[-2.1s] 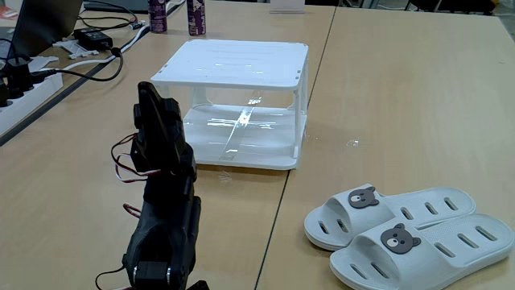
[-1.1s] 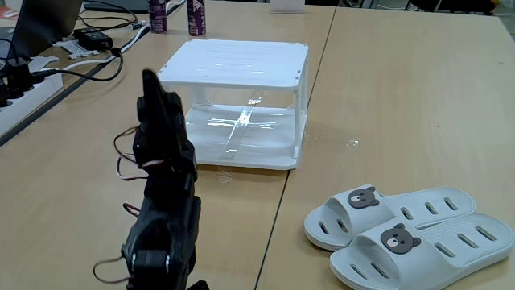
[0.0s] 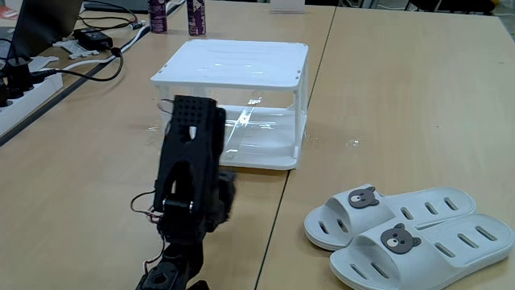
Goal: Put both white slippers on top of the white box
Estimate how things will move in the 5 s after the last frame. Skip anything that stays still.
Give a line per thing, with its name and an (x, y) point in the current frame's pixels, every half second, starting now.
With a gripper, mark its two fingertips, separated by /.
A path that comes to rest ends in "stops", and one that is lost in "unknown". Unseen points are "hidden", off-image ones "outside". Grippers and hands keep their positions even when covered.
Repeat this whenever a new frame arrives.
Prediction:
white slipper with bear face: (389, 215) (389, 215) (389, 212) (389, 215) (390, 215) (392, 215) (394, 216) (397, 200) (392, 131) (310, 13) (243, 19)
gripper: (235, 174)/(235, 175) (325, 201)/(325, 202) (328, 204)/(324, 215) (345, 184)/(343, 195) (354, 182)/(351, 199) (376, 175)/(374, 193) (383, 174)/(381, 192) (385, 180)/(385, 180) (401, 95)/(400, 96) outside outside

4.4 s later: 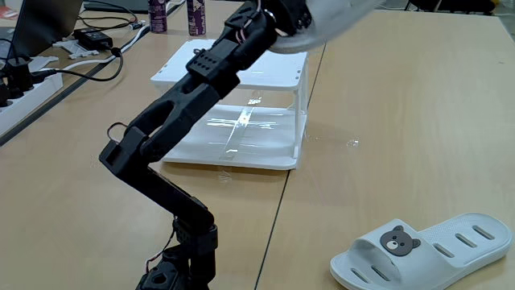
white slipper with bear face: (323, 12) (257, 18) (190, 24) (175, 36) (196, 52) stops
gripper: outside outside outside (191, 2)/(191, 3) (202, 18)/(202, 18) (201, 13)/(200, 25) (202, 29)/(200, 42) (206, 31)/(204, 44) (205, 34)/(203, 48) (201, 36)/(199, 51) (193, 31)/(191, 46)

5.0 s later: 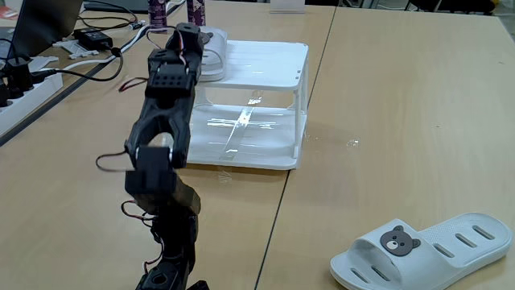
white slipper with bear face: (420, 254) (420, 254) (420, 254) (420, 254) (420, 254) (420, 253) (421, 253) (423, 254) (426, 254) (435, 219) (450, 137)
gripper: (193, 31)/(191, 46) (247, 49)/(245, 58) (257, 60)/(257, 61) (335, 191)/(335, 191) (352, 233)/(352, 233) (365, 244)/(361, 251) (384, 242)/(377, 257) (424, 236)/(420, 250) (428, 232)/(428, 233) (445, 198)/(445, 199) (461, 91)/(461, 92)

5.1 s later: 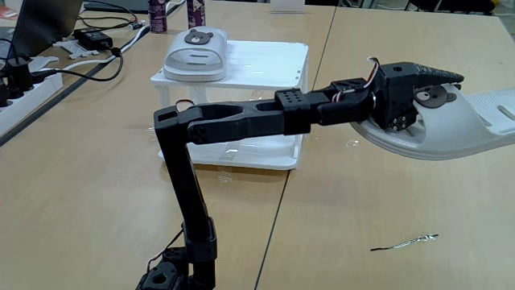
white slipper with bear face: (452, 121) (445, 96) (417, 18) (321, 13) (245, 16) (253, 46) (262, 53) (258, 54) (250, 55) stops
gripper: (463, 81)/(463, 81) (457, 59)/(457, 60) outside outside outside (261, 16)/(261, 16) (273, 25)/(273, 25) (254, 26)/(254, 26) (254, 23)/(252, 35) (254, 23)/(252, 35) (254, 34)/(251, 49)

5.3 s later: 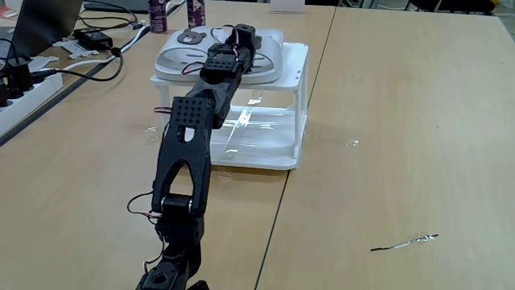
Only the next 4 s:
gripper: (254, 35)/(250, 50) (252, 32)/(248, 52) (252, 32)/(248, 52) (252, 19)/(247, 41) (259, 23)/(254, 46) (252, 24)/(247, 48) (237, 21)/(233, 46) outside (105, 12)/(105, 12)

